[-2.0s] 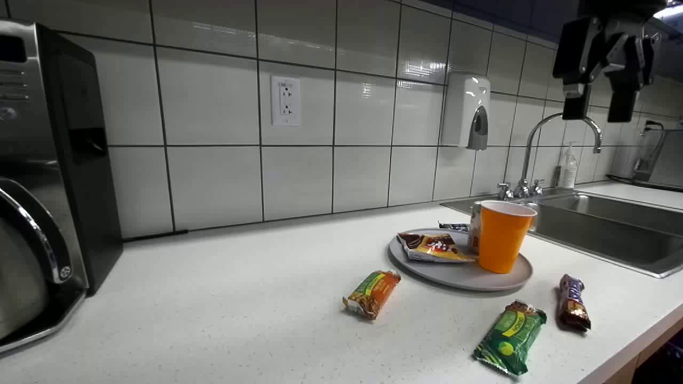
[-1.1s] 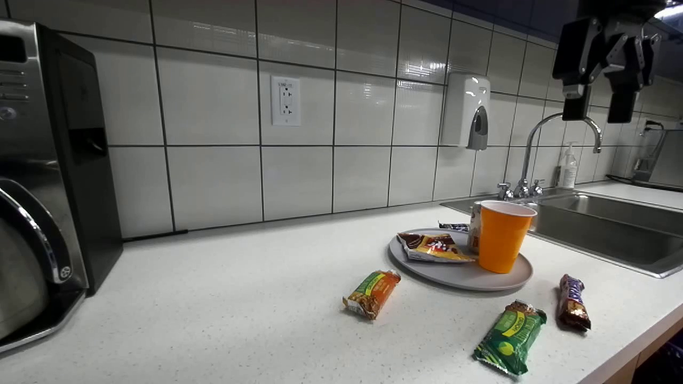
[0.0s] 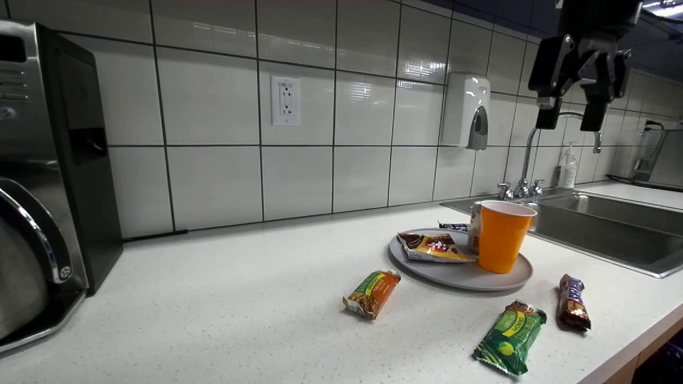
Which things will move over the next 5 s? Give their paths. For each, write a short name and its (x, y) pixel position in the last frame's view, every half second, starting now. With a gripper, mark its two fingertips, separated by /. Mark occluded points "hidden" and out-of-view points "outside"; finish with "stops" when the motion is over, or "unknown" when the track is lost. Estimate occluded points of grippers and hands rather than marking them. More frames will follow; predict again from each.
orange plastic cup: (503, 236) (503, 236) (503, 236) (503, 236) (503, 236) (503, 236) (503, 236) (503, 236) (500, 235) (499, 227) (508, 217)
gripper: (586, 131)/(548, 130) (566, 148)/(530, 148) (551, 163)/(517, 165) (528, 179)/(495, 183) (516, 196)/(482, 200) (507, 208)/(474, 213) (502, 214)/(470, 220) (495, 220)/(474, 224) (485, 223)/(484, 224) (485, 214)/(484, 215) (495, 202)/(493, 202)

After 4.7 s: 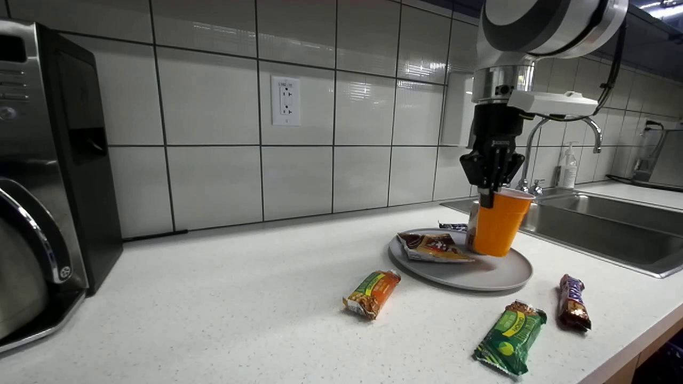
orange plastic cup: (501, 221) (515, 213) (536, 209) (557, 206) (583, 209) (599, 218) (605, 226) (611, 234) (613, 240) (608, 243) (607, 243)
gripper: (488, 208)/(487, 208) (502, 197)/(501, 197) (522, 190)/(520, 190) (542, 188)/(540, 188) (568, 192)/(567, 192) (583, 204)/(582, 204) (589, 215)/(587, 215) (589, 221)/(588, 221) (590, 225)/(588, 225) (599, 216)/(570, 219) (596, 195)/(549, 198)

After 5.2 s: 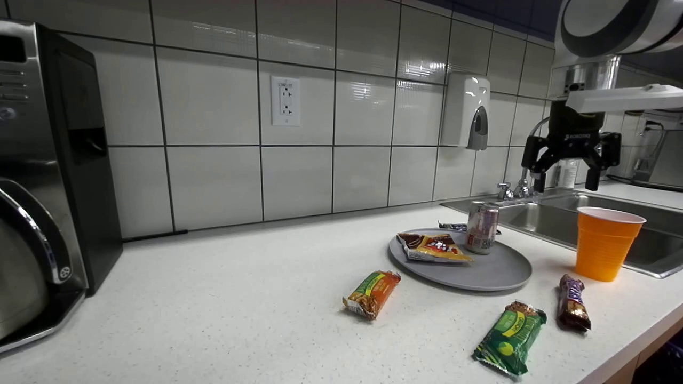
small silver soda can: (481, 227) (481, 227) (481, 227) (481, 227) (481, 227) (481, 227) (481, 227) (480, 227) (479, 227) (482, 222) (486, 214)
gripper: (588, 189)/(542, 192) (565, 185)/(521, 188) (543, 188)/(502, 192) (521, 196)/(482, 200) (507, 201)/(469, 206) (499, 208)/(463, 213) (494, 214)/(457, 216) (490, 220)/(464, 221) (491, 220)/(466, 221) (490, 217)/(465, 217) (490, 205)/(466, 205)

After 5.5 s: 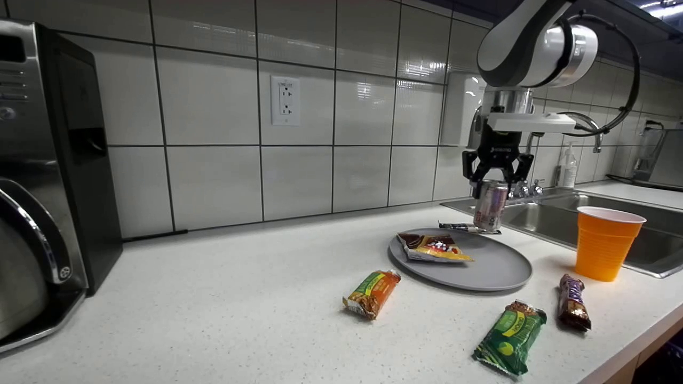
small silver soda can: (490, 206) (510, 206) (529, 206) (537, 212) (540, 218) (540, 223) stops
gripper: (503, 199)/(477, 199) (522, 198)/(497, 197) (543, 200)/(516, 199) (551, 207)/(524, 206) (553, 212)/(527, 212) (560, 208)/(522, 208) (557, 200)/(518, 199) (549, 189)/(511, 189) (537, 180)/(501, 180) (528, 180)/(494, 180) (516, 183)/(482, 184)

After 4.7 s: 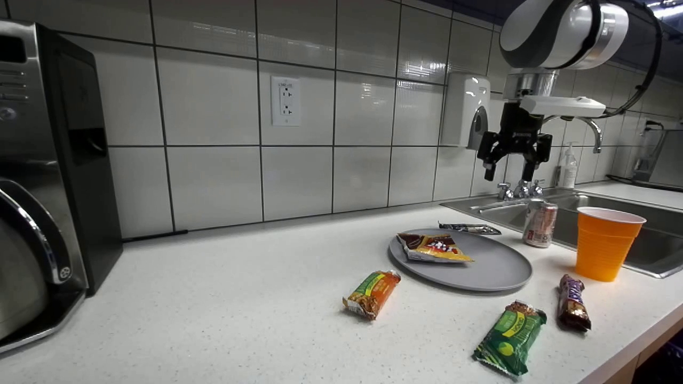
yellow and brown chip bag: (432, 247) (432, 247) (432, 247) (432, 247) (432, 247) (432, 247) (432, 247) (432, 247) (430, 243) (427, 241) (425, 229)
gripper: (525, 180)/(491, 181) (509, 185)/(476, 186) (490, 194)/(456, 196) (474, 207)/(438, 210) (466, 222)/(429, 225) (458, 231)/(419, 232) (450, 236)/(412, 238) (441, 244)/(414, 245) (427, 243)/(420, 243) (420, 240)/(420, 240) (419, 226)/(419, 226)

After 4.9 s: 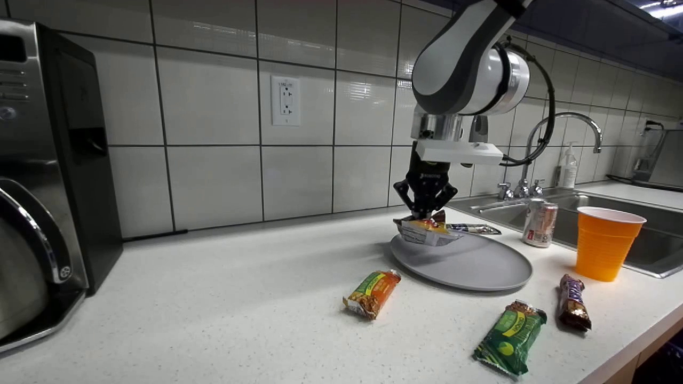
yellow and brown chip bag: (426, 230) (421, 217) (402, 219) (381, 229) (358, 242) (336, 251) (315, 258) (303, 261) (297, 260) stops
gripper: (419, 229)/(419, 229) (414, 214)/(414, 214) (396, 217)/(395, 217) (376, 226)/(375, 226) (353, 240)/(353, 240) (329, 249)/(328, 250) (308, 255)/(308, 255) (296, 258)/(296, 259) (292, 256)/(289, 257) (306, 248)/(277, 255) (320, 240)/(277, 250)

